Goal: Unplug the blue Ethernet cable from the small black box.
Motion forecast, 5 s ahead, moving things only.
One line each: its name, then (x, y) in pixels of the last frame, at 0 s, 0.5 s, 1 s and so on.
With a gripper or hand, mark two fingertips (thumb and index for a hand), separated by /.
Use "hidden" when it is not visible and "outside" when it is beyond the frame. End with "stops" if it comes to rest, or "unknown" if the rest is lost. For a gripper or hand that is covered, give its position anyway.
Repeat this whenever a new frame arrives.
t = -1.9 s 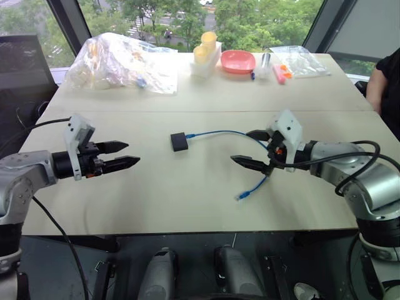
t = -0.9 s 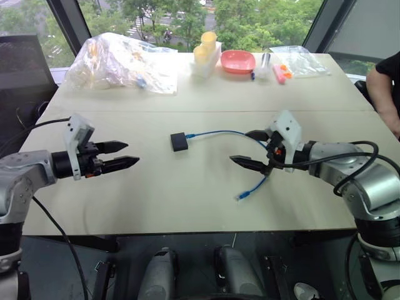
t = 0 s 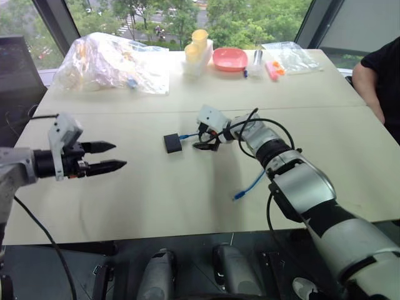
small black box: (173, 143) (168, 140) (161, 144) (149, 82) (145, 62) (142, 61) (135, 62) (137, 65) (126, 67) (136, 62) (143, 58)
blue Ethernet cable: (246, 139) (243, 137) (240, 142) (232, 118) (232, 110) (222, 112) (223, 111) (225, 112) (214, 107) (222, 108) (229, 109)
left gripper: (127, 163)/(117, 146) (119, 176)/(102, 160) (119, 163)/(101, 148) (128, 102)/(120, 97) (148, 79)/(141, 76) (153, 73)/(147, 72) (148, 74)/(144, 73) (149, 77)/(146, 75) (139, 80)/(136, 78) (150, 77)/(146, 75) (158, 73)/(154, 71)
right gripper: (193, 146)/(201, 126) (179, 144)/(181, 132) (179, 144)/(180, 141) (173, 80)/(174, 77) (172, 60)/(173, 56) (169, 65)/(170, 62) (172, 83)/(182, 63) (149, 101)/(157, 82) (189, 68)/(203, 57) (173, 65)/(185, 58) (161, 62)/(170, 59)
person's hand: (384, 118)/(383, 124) (377, 116)/(376, 123) (377, 114)/(374, 122) (381, 115)/(378, 123) (381, 114)/(379, 122) (381, 114)/(379, 122) (383, 116)/(381, 124) (388, 118)/(385, 126) stops

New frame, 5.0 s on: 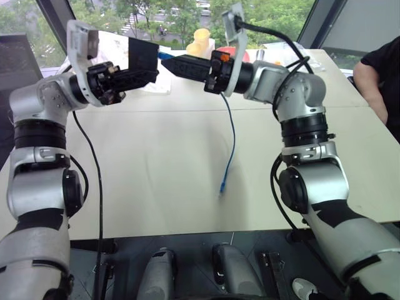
small black box: (143, 58) (143, 58) (141, 58) (143, 58) (143, 62) (145, 64) (148, 64) (151, 64) (143, 59) stops
blue Ethernet cable: (229, 109) (225, 110) (229, 110) (216, 111) (224, 112) (227, 114) (229, 114) (231, 115) (228, 114) (233, 112) (224, 113)
left gripper: (158, 73)/(154, 71) (158, 73)/(153, 71) (156, 72)/(152, 70) (157, 73)/(153, 71) (157, 77)/(153, 75) (159, 78)/(155, 76) (162, 78)/(157, 77) (164, 79)/(160, 77) (158, 73)/(154, 71) stops
right gripper: (161, 62)/(170, 59) (161, 60)/(167, 58) (164, 61)/(169, 59) (156, 59)/(162, 57) (158, 54)/(163, 57) (160, 57)/(164, 59) (163, 59)/(166, 59) (165, 60)/(169, 59) (170, 60)/(174, 59) (161, 58)/(165, 57) (159, 58)/(163, 57)

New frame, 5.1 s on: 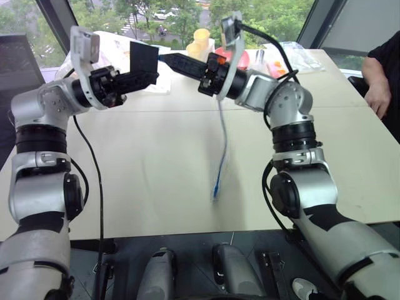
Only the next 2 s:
small black box: (144, 61) (145, 62) (150, 62) (180, 104) (192, 125)
blue Ethernet cable: (222, 114) (223, 106) (262, 141) (255, 146) (260, 141)
left gripper: (159, 75)/(154, 73) (160, 76)/(156, 74) (162, 76)/(159, 74) (184, 113)/(176, 107) (190, 133)/(176, 122)
right gripper: (159, 58)/(162, 57) (161, 59)/(164, 59) (224, 101)/(227, 99) (239, 121)/(252, 117) (241, 110)/(266, 103)

